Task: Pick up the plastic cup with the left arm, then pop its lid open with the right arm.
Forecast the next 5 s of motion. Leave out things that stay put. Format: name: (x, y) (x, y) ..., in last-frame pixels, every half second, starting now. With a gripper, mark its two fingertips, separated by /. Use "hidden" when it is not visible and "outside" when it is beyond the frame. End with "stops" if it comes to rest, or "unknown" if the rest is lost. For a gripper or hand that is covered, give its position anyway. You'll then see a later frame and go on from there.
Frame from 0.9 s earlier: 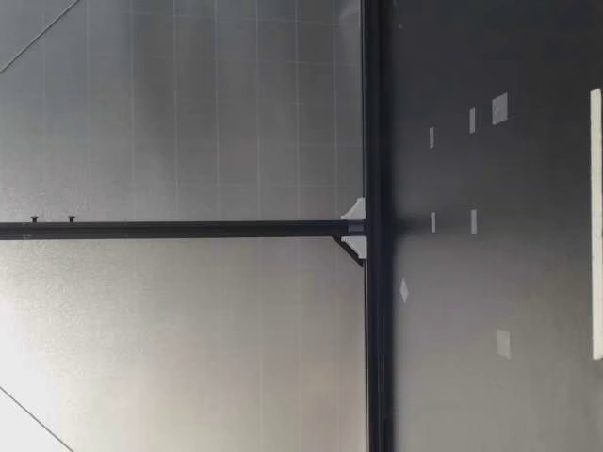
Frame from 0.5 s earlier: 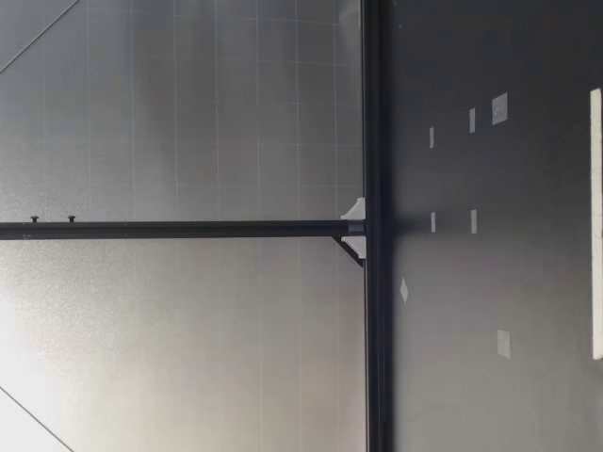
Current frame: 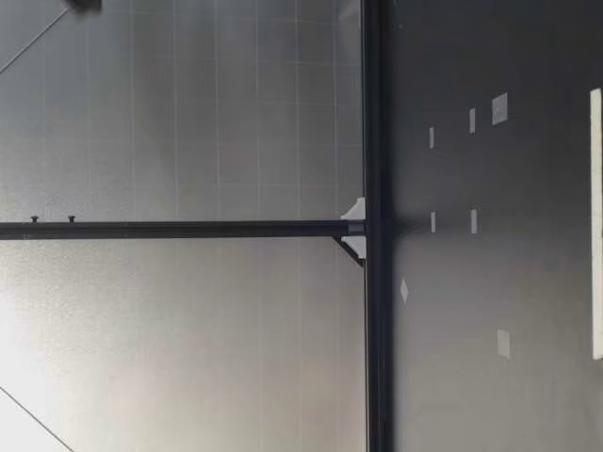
translucent plastic cup: hidden hidden hidden hidden hidden hidden hidden hidden hidden (352, 284) (306, 280)
clear plastic lid: hidden hidden hidden hidden hidden hidden hidden hidden hidden (325, 265) (291, 263)
left gripper: outside outside (432, 443)/(419, 439) (601, 428)/(601, 424) (601, 422)/(601, 407) (601, 400)/(601, 386) (601, 399)/(601, 388) (601, 398)/(601, 390) (567, 373)/(561, 367) (410, 298)/(382, 295) (360, 284)/(337, 283)
right gripper: (94, 9)/(83, 11) (273, 174)/(262, 178) (443, 232)/(419, 229) (597, 315)/(577, 307) (601, 325)/(601, 315) (601, 318)/(601, 309) (601, 292)/(601, 286) (601, 265)/(601, 263) (561, 218)/(569, 221) (368, 163)/(423, 168) (243, 205)/(355, 219)

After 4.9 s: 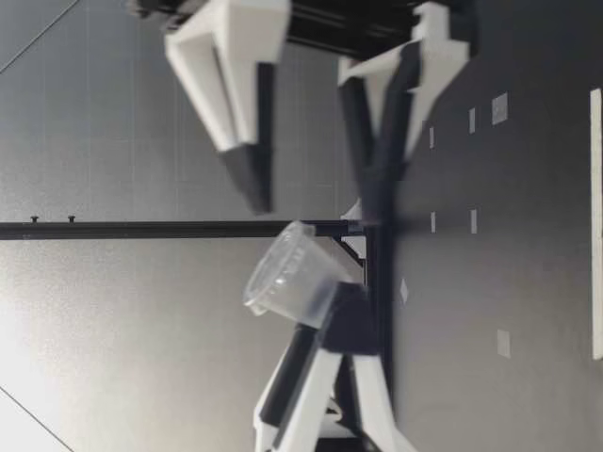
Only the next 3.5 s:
translucent plastic cup: (303, 280) (316, 283) (329, 287) (285, 282) (250, 269) (247, 267) (243, 265) (240, 263)
clear plastic lid: (277, 266) (346, 247) (416, 227) (493, 227) stops
left gripper: (356, 284)/(334, 282) (375, 284)/(349, 284) (393, 284)/(364, 286) (343, 275)/(325, 281) (301, 258)/(303, 258) (298, 256)/(301, 256) (294, 253)/(300, 254) (290, 250)/(298, 251)
right gripper: (263, 211)/(376, 222) (164, 182)/(273, 205) (66, 153)/(170, 187) (187, 130)/(171, 157) (199, 127)/(186, 154) (208, 128)/(193, 156) (218, 130)/(200, 157) (227, 131)/(207, 158)

